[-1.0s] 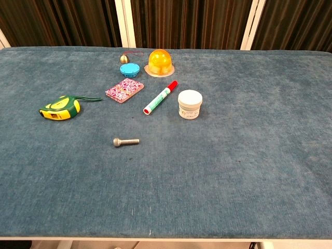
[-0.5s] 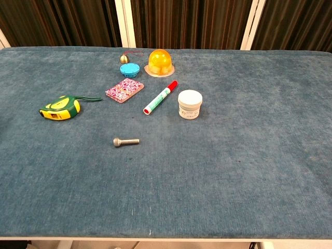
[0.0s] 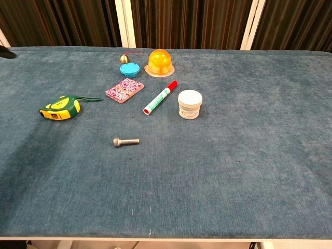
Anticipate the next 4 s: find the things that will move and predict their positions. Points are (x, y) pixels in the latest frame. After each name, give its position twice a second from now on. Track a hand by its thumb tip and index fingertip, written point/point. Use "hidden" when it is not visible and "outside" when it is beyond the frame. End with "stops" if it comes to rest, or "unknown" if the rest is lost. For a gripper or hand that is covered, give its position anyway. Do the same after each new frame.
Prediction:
silver metal bolt: (126, 142) (126, 142) (126, 142) (126, 142) (126, 142) (127, 143) (120, 131) (96, 77) (72, 14)
left robot hand: (16, 56)/(12, 0) (81, 132)/(97, 97) (116, 151)/(128, 124) (115, 149)/(121, 131) (120, 150)/(123, 139) (126, 149)/(128, 140) (119, 134)/(123, 129) (95, 81)/(96, 73) (71, 20)/(68, 8)

